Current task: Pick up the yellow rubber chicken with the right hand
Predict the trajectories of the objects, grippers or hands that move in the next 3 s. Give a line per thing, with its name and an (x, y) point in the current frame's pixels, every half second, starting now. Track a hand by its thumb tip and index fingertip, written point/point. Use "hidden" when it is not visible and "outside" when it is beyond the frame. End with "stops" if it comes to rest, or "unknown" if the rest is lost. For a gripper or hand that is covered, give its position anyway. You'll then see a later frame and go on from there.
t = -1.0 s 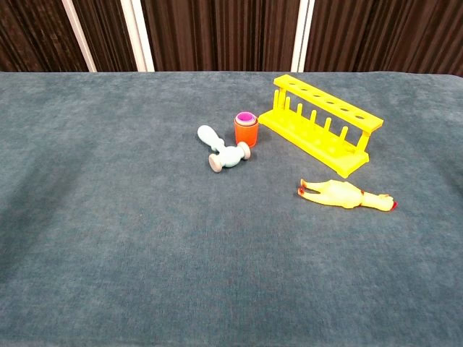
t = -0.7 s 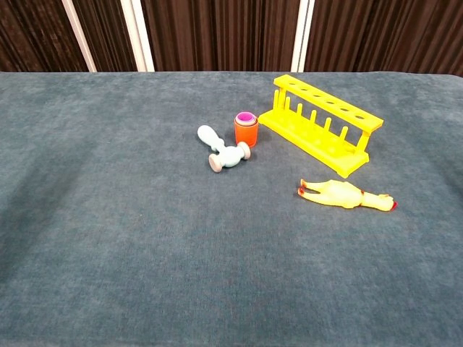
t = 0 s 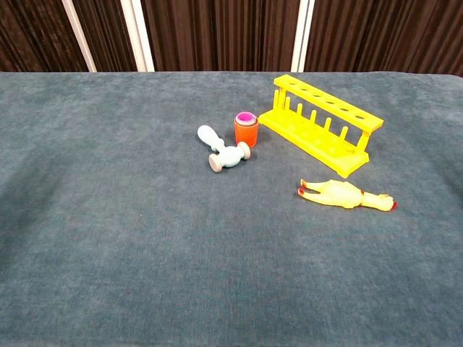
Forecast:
yellow rubber chicken: (347, 196) (347, 196) (347, 196) (347, 196) (347, 196) (350, 187) (396, 158)
right robot hand: outside outside (462, 158)/(441, 111) (389, 194)/(372, 149) (350, 211)/(341, 175) (344, 195)/(344, 172) (386, 162)/(388, 140)

